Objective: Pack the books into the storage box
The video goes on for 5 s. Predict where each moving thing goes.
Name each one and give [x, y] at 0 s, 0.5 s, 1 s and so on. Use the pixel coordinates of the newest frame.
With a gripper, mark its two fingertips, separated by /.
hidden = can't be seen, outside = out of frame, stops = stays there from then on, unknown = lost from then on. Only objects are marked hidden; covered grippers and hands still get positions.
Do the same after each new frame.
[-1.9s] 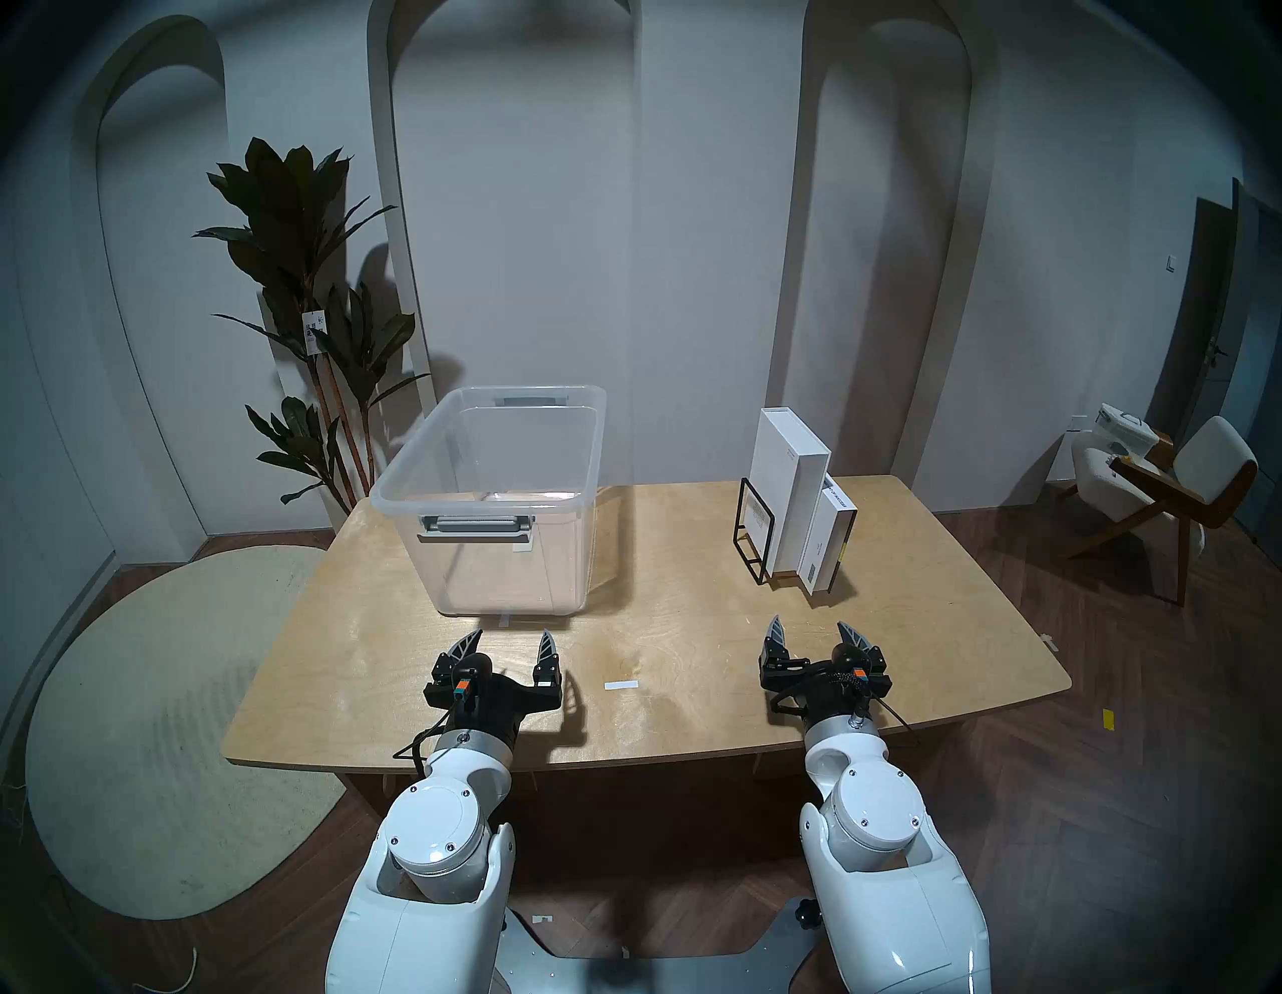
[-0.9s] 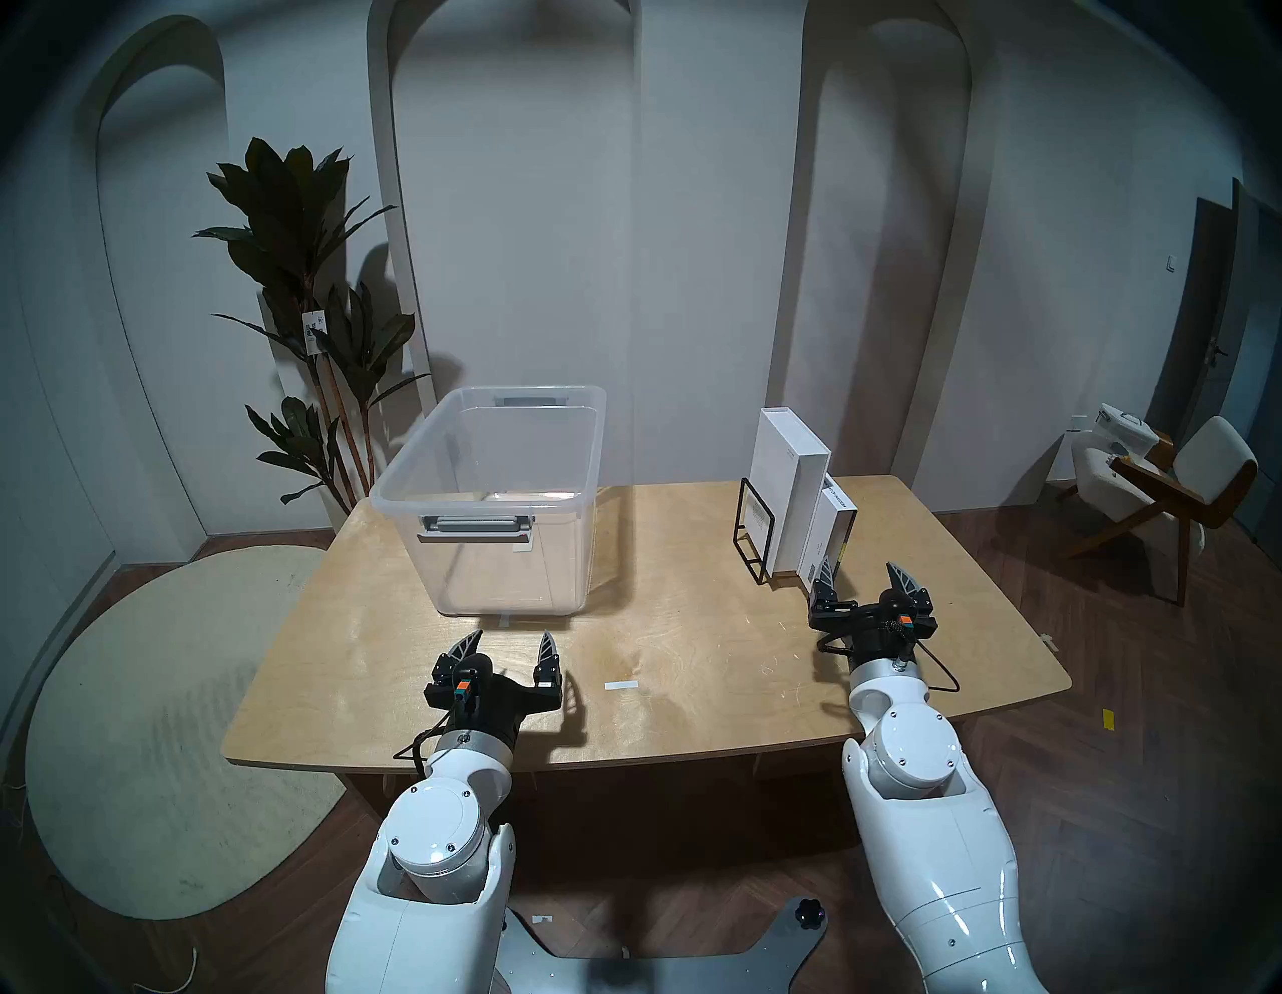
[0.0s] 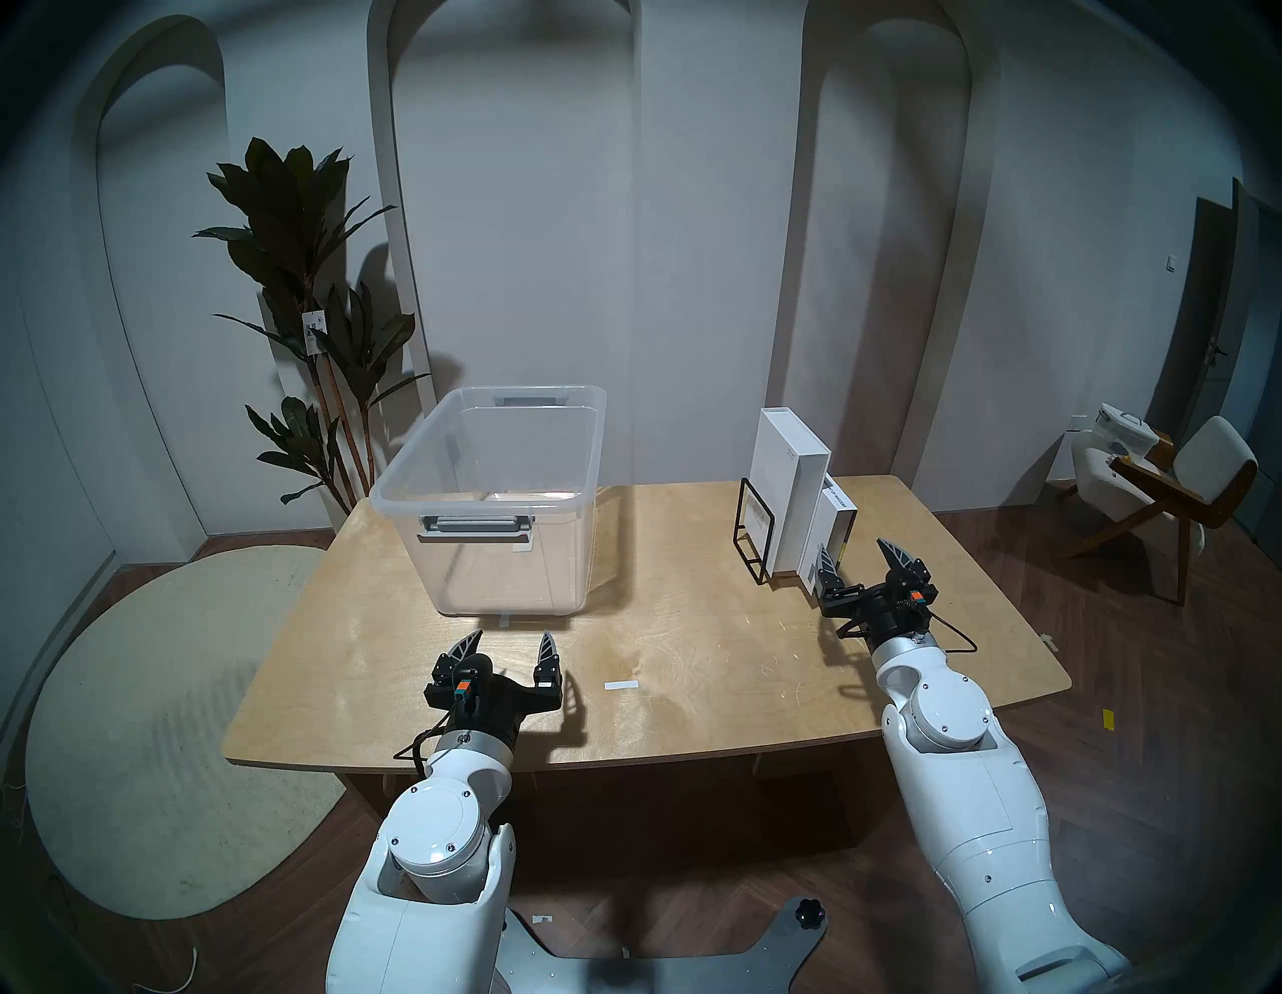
thin white book with black lettering: [825, 533] [825, 533] [825, 533] [825, 533] [825, 533] [827, 506] [829, 480] [829, 415] [808, 321] [759, 269] [651, 287]
robot's right gripper: [869, 538]/[815, 544] [848, 521]/[797, 528] [856, 509]/[803, 514] [866, 520]/[814, 526] [846, 520]/[796, 527] [834, 513]/[799, 518] [836, 503]/[820, 504] [855, 445]/[840, 445] [832, 354]/[814, 355] [795, 306]/[774, 310] [692, 314]/[673, 328]

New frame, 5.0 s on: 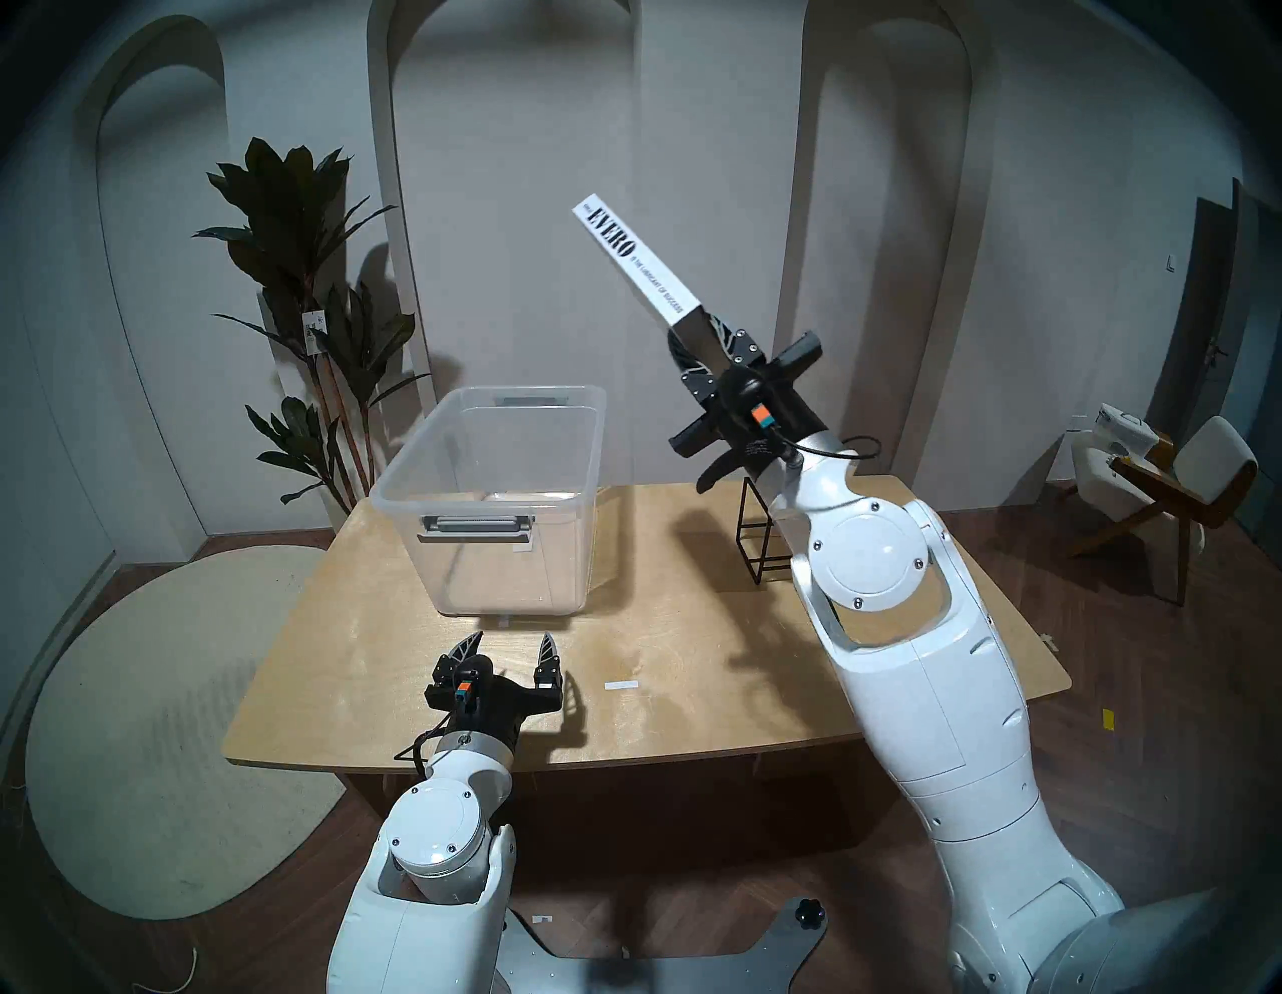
thin white book with black lettering: [651, 287] [591, 327] [552, 352] [548, 372] [546, 384] [539, 394] [538, 406] [526, 449] [510, 514] [517, 531] [517, 531]
robot's right gripper: [692, 314]/[673, 328] [607, 341]/[597, 359] [551, 372]/[544, 389] [530, 378]/[524, 395] [527, 383]/[522, 399] [503, 396]/[499, 412] [508, 411]/[505, 427] [501, 394]/[494, 428] [514, 334]/[491, 395] [585, 281]/[536, 331] [751, 241]/[682, 268]

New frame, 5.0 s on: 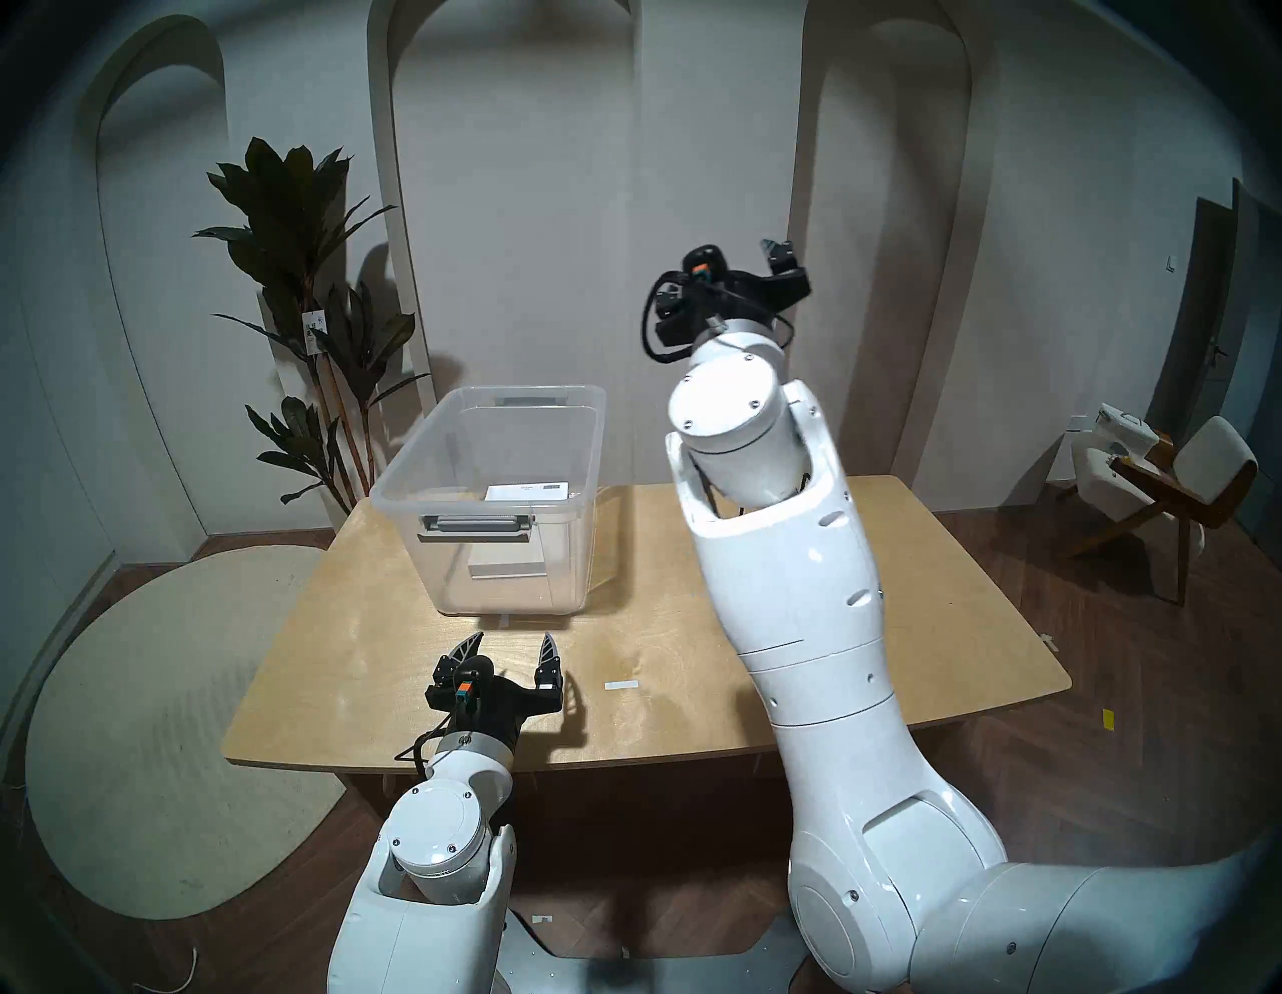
robot's left gripper: [478, 637]/[540, 637] [480, 622]/[542, 625] [509, 596]/[570, 611] [575, 580]/[634, 609] [642, 561]/[698, 592] [659, 530]/[714, 553] [697, 507]/[751, 528] [718, 496]/[772, 512] [758, 490]/[811, 491] [769, 490]/[818, 481] [792, 476]/[845, 470]
robot's right gripper: [751, 241]/[682, 268] [927, 322]/[854, 333] [971, 455]/[905, 461] [972, 502]/[910, 512] [980, 513]/[919, 527] [990, 533]/[931, 545] [985, 526]/[928, 537] [990, 524]/[936, 535] stops

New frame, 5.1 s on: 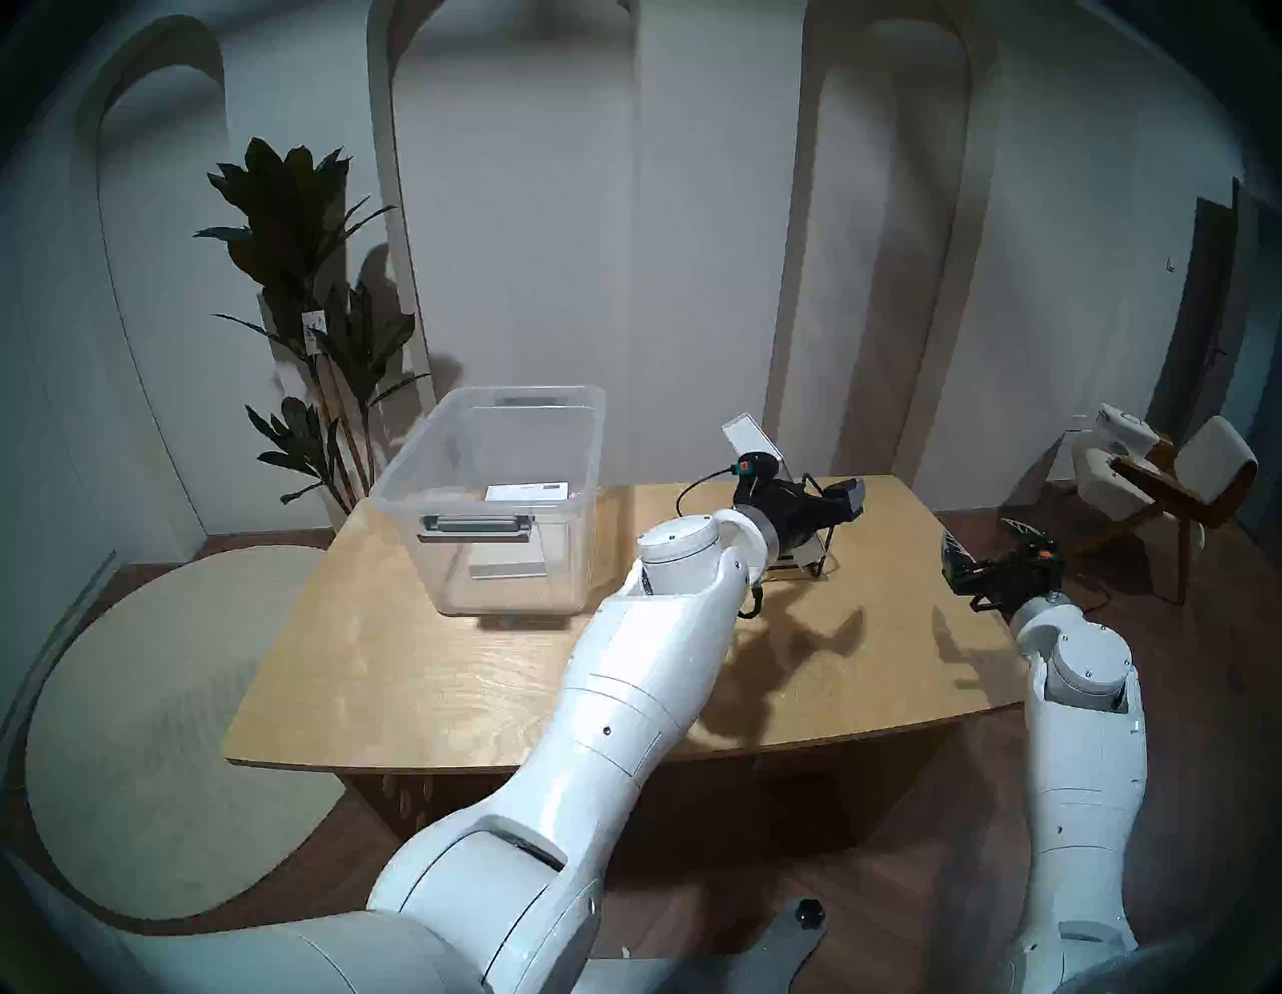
thick white book: [775, 493] [775, 493] [775, 493] [775, 493] [774, 491] [772, 489] [770, 486] [767, 477] [775, 457] [812, 366] [830, 330]
robot's left gripper: [799, 481]/[852, 476] [744, 507]/[799, 503] [710, 508]/[765, 507] [725, 497]/[779, 496] [724, 490]/[777, 485] [743, 474]/[797, 472] [733, 478]/[785, 476] [726, 469]/[776, 465] [757, 450]/[775, 451] [797, 368]/[816, 375] [818, 341]/[833, 356]

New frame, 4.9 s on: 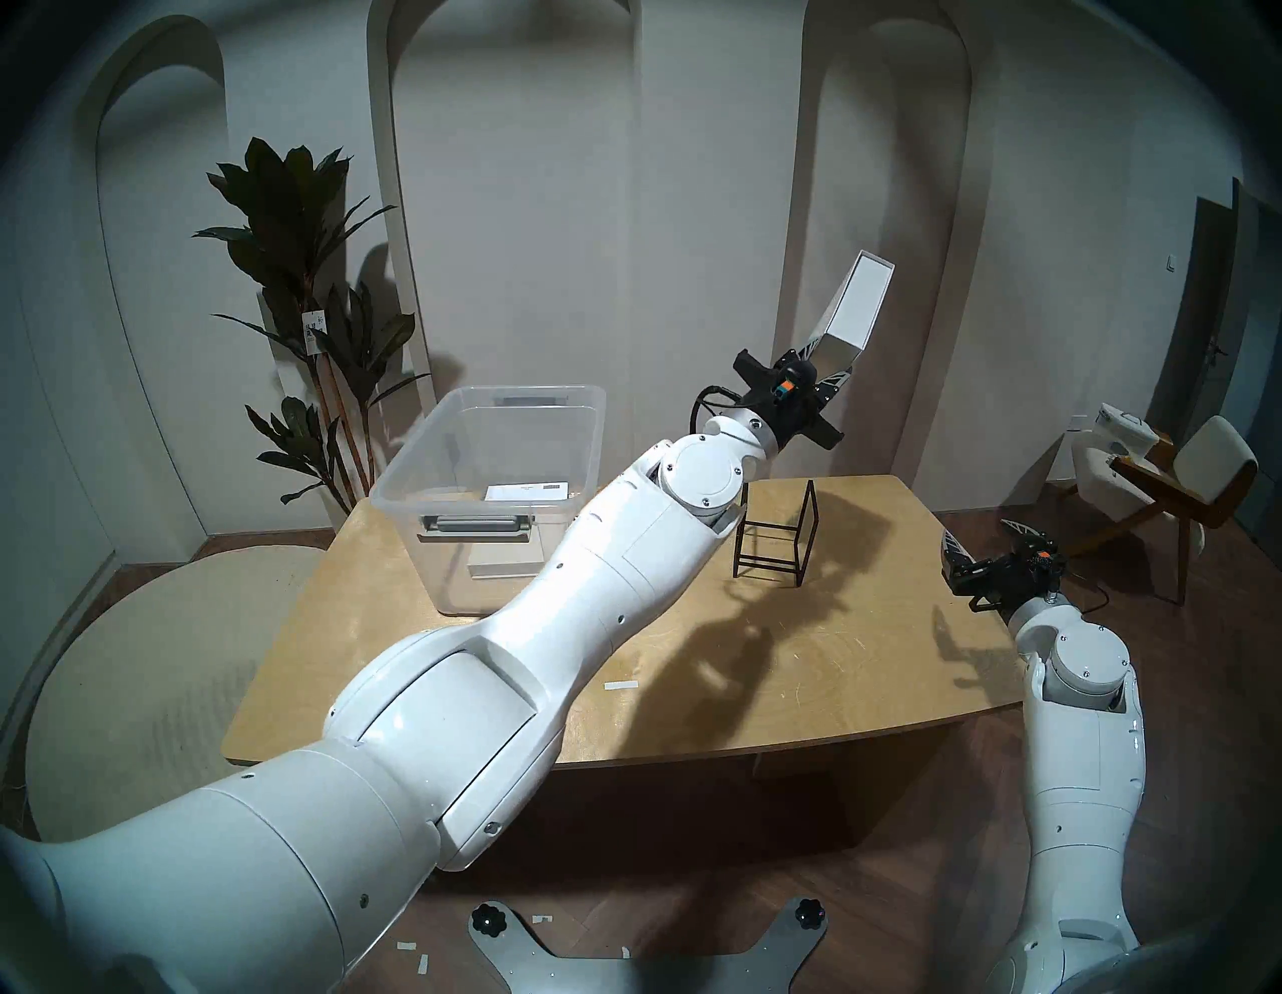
thick white book: [837, 333] [801, 321] [700, 312] [606, 320] [558, 338] [511, 341] [520, 318] [547, 346] [516, 388] [451, 412] [413, 419]
robot's left gripper: [819, 346]/[835, 359] [788, 339]/[799, 357] [713, 314]/[721, 333] [613, 337]/[617, 354] [575, 367]/[576, 383] [515, 375]/[515, 391] [521, 347]/[519, 364] [549, 360]/[546, 377] [517, 427]/[511, 445] [434, 416]/[427, 435] [392, 452]/[380, 471]

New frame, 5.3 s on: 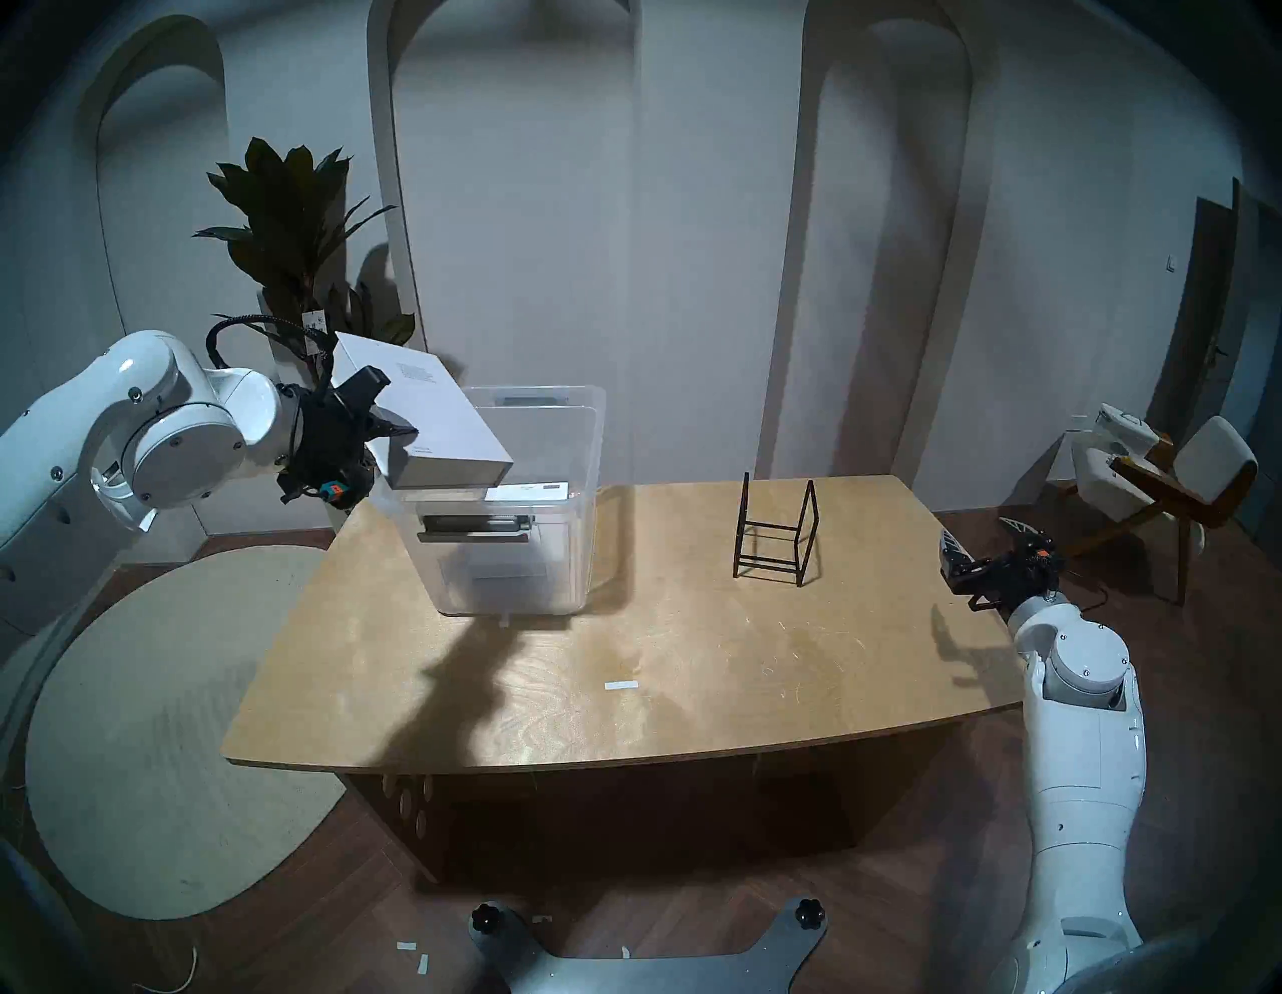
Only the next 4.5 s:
thick white book: [419, 413] [440, 406] [461, 400] [478, 402] [494, 406] [508, 430] [509, 513] stops
robot's left gripper: [395, 442]/[381, 458] [399, 431]/[387, 446] [432, 416]/[420, 430] [444, 425]/[432, 437] [468, 424]/[456, 436] [479, 417]/[467, 428] [439, 365]/[397, 403] [393, 284]/[355, 333] [345, 302]/[318, 361] [342, 330]/[339, 396]

